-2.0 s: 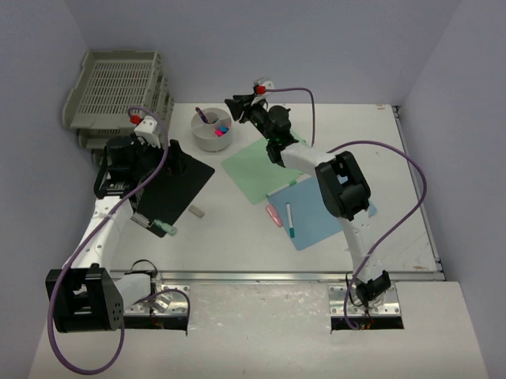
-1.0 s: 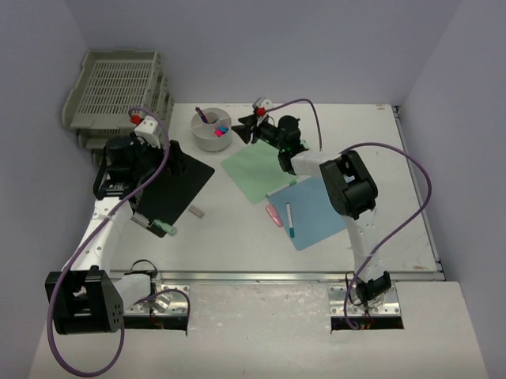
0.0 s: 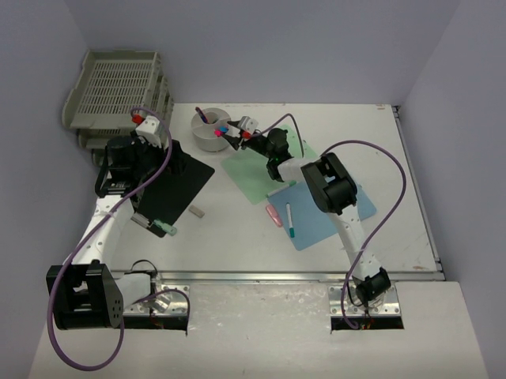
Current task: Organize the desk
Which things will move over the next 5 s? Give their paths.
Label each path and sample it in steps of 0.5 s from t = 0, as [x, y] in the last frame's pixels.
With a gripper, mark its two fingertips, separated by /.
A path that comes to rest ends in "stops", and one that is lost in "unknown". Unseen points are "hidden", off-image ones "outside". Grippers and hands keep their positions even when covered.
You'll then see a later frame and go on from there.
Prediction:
right gripper: [227, 122]/[221, 133] [225, 118]/[221, 125] [226, 117]/[222, 123] [226, 116]/[223, 121] [225, 101]/[222, 106] [225, 93]/[221, 98] [225, 107]/[221, 112] [223, 113]/[219, 117] [221, 119]/[218, 123] [215, 122]/[212, 126] [210, 119]/[207, 124]

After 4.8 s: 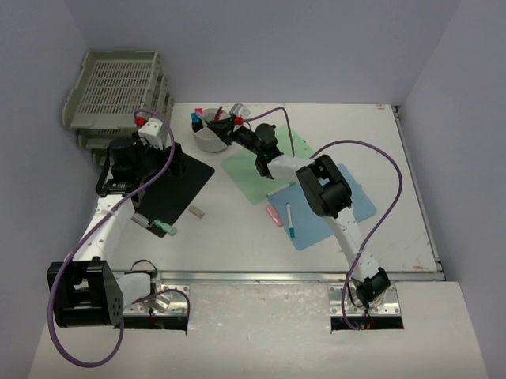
white marker with teal cap: [290, 220] [290, 220] [290, 220] [290, 220] [290, 220] [290, 220] [289, 219] [284, 216] [279, 213] [274, 210] hidden
left gripper: [181, 174]/[179, 151] [181, 174]/[179, 151] [181, 174]/[179, 151] [181, 178]/[179, 154] [181, 182]/[179, 158] [180, 183]/[179, 159] [188, 186]/[187, 164] [215, 197]/[217, 179] [242, 207]/[248, 194] [274, 222]/[281, 211] [284, 220]/[284, 214]
right gripper: [210, 121]/[207, 125] [211, 118]/[207, 124] [217, 123]/[211, 131] [247, 141]/[250, 153] [282, 166]/[292, 183] [292, 193]/[302, 203] [291, 213]/[303, 212] [284, 210]/[293, 210] [277, 207]/[283, 208] [270, 204]/[274, 206] [269, 206]/[273, 209]

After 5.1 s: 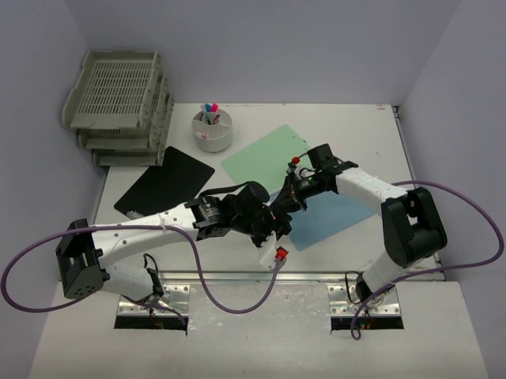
white marker with teal cap: hidden hidden hidden hidden [201, 126] [203, 129] [206, 136] stops
white marker with light green cap: [281, 189] hidden [281, 189] [281, 189] [281, 189] [281, 189] [281, 189] [281, 189] [281, 189] [278, 191] [263, 180]
left gripper: [285, 219]/[283, 213] [278, 214]/[276, 210] [234, 151]/[232, 148] [210, 125]/[208, 120] [203, 121]/[199, 115] [207, 126]/[199, 119] [203, 129]/[180, 113] [193, 150]/[160, 124] [195, 156]/[161, 129] [196, 156]/[163, 130] [213, 140]/[184, 131]
right gripper: [270, 207]/[274, 210] [266, 202]/[274, 215] [286, 142]/[305, 150] [297, 135]/[321, 140] [300, 146]/[327, 150] [299, 154]/[326, 161] [287, 171]/[311, 178] [280, 176]/[298, 179] [280, 186]/[296, 188] [277, 185]/[281, 186] [260, 173]/[264, 175]

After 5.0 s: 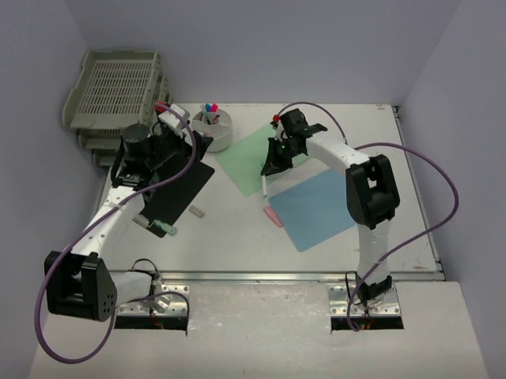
white marker with light green cap: [263, 181] [256, 171] [246, 177] [240, 177] [216, 153] [201, 131] [200, 120] [203, 124] [210, 132] [213, 135] [213, 135]
left gripper: [212, 140]/[182, 130] [229, 149]/[210, 142] [239, 159]/[235, 155] [240, 159]/[239, 157] [217, 140]/[214, 137] [201, 123]/[198, 120] [200, 115]/[197, 111] [203, 119]/[200, 115] [201, 121]/[181, 112] [197, 140]/[164, 123] [197, 153]/[163, 135]
right gripper: [261, 174]/[265, 175] [252, 166]/[255, 167] [240, 168]/[244, 170] [236, 168]/[238, 171] [240, 167]/[256, 171] [254, 169]/[274, 174] [265, 173]/[282, 179] [268, 177]/[285, 183] [272, 199]/[285, 204] [268, 207]/[280, 215] [265, 208]/[275, 212]

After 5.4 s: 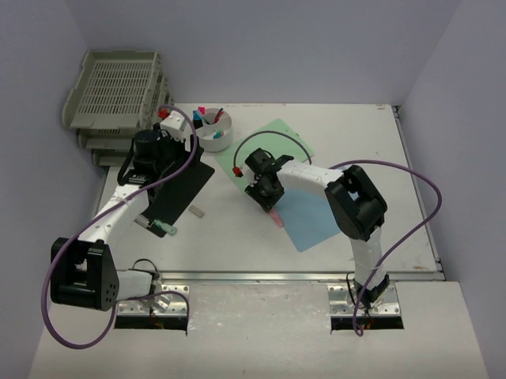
pink correction tape: [274, 216] [270, 211] [269, 156] [257, 111] [238, 114] [230, 119] [222, 125] [218, 131] stops
left gripper: [198, 157]/[167, 139] [198, 157]/[167, 139] [201, 152]/[180, 134] [199, 147]/[184, 129] [191, 152]/[174, 133] [185, 167]/[173, 144] [181, 178]/[173, 152] [177, 188]/[173, 165] [166, 213]/[174, 198] [155, 238]/[174, 231] [153, 249]/[167, 226]
right gripper: [266, 211]/[271, 208] [262, 206]/[267, 203] [265, 146]/[269, 148] [257, 99]/[261, 104] [239, 104]/[243, 109] [230, 109]/[234, 115] [221, 115]/[226, 121] [219, 121]/[225, 128] [221, 124]/[230, 133] [224, 126]/[235, 138] [287, 156]/[306, 162]

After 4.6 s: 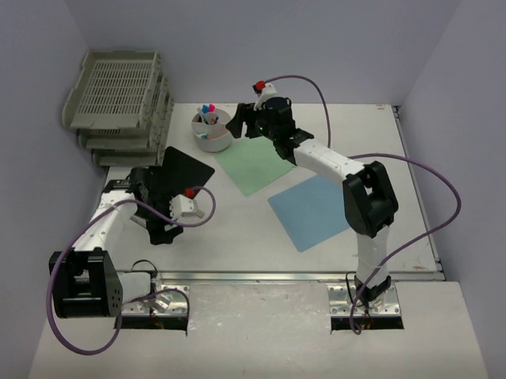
green correction tape: [165, 227] hidden hidden hidden hidden hidden hidden hidden hidden hidden [221, 134]
left gripper: [154, 243]/[175, 238] [154, 248]/[166, 225] [160, 231]/[169, 219] [178, 208]/[183, 199] [195, 185]/[198, 179] [212, 158]/[213, 156] [223, 134]/[226, 135] [220, 130]/[224, 132] [213, 125]/[236, 141] [213, 129]/[224, 157] [199, 195]/[206, 188]
right gripper: [226, 126]/[238, 138] [293, 160]/[312, 165] [295, 167]/[316, 171] [295, 167]/[315, 172] [295, 168]/[314, 172] [295, 167]/[314, 171] [294, 167]/[314, 170] [295, 166]/[315, 170] [295, 166]/[315, 170] [294, 167]/[317, 171] [294, 169]/[318, 173]

